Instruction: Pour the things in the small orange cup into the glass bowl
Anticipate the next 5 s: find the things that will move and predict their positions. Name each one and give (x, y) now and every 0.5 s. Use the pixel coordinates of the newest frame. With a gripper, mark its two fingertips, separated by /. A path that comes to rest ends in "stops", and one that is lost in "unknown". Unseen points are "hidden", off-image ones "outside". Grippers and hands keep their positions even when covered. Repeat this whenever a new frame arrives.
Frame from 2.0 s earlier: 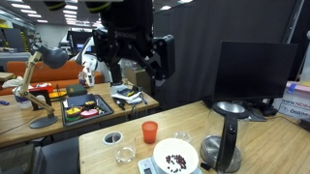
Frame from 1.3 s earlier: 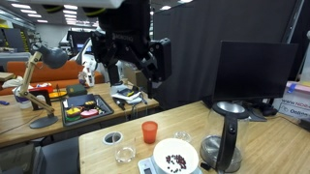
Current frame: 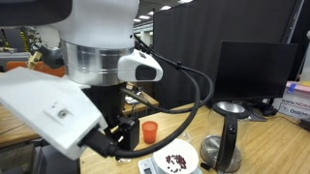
gripper: (121, 155)/(90, 136) (117, 170)/(87, 148) outside/(86, 160) (128, 167)/(96, 153) (140, 167)/(109, 159) (139, 170)/(109, 162) (137, 171)/(106, 164) (135, 172)/(105, 168) outside outside outside

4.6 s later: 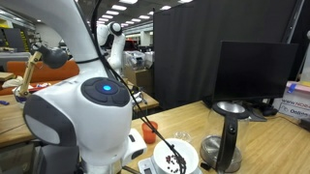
gripper: outside outside outside outside outside outside outside outside outside outside (153, 146)/(142, 151)

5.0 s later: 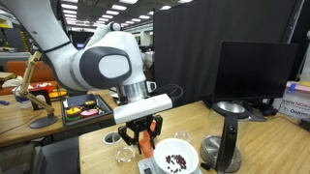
small orange cup: (147, 148) (148, 144) (148, 144) (147, 143) (138, 135) (136, 134) (135, 134) (128, 129) (124, 125) (124, 125) (129, 129)
gripper: (153, 146)/(142, 151) (154, 141)/(143, 146) (154, 141)/(143, 146) (152, 140)/(142, 145) (144, 131)/(134, 137) (141, 130)/(131, 136) (140, 130)/(130, 136) (134, 127)/(124, 133) (128, 120)/(120, 126) (128, 122)/(121, 127) (132, 126)/(125, 131)

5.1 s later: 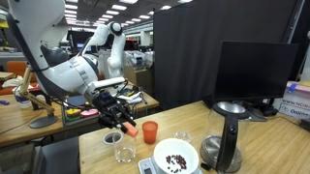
small orange cup: (130, 130) (130, 130) (129, 128) (128, 127) (128, 126) (127, 125) (127, 124) (127, 123) stops
gripper: (134, 126)/(127, 130) (134, 129)/(127, 133) (133, 125)/(127, 130) (132, 124)/(125, 127) (132, 123)/(125, 127) (131, 122)/(123, 125) (131, 121)/(123, 124) (131, 119)/(124, 122) stops

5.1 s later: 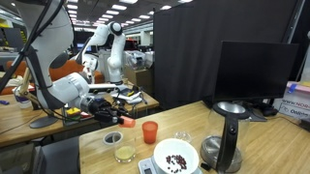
small orange cup: (126, 122) (131, 129) (131, 133) (132, 138) (131, 142) (116, 146) (105, 148) (101, 154) (96, 168) (100, 167) (103, 165)
gripper: (130, 119)/(124, 121) (135, 126)/(127, 129) (139, 131)/(131, 134) (140, 132)/(131, 135) (137, 139)/(126, 143) (119, 147)/(107, 149) (112, 148)/(100, 149) (109, 158)/(96, 159) (102, 171)/(90, 172) (103, 170)/(90, 172) (109, 165)/(98, 167)

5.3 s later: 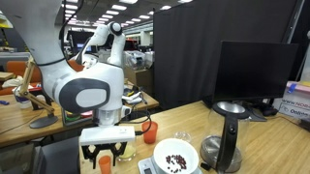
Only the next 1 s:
gripper: (114, 162)/(97, 165) (121, 161)/(95, 166) (121, 158)/(93, 163)

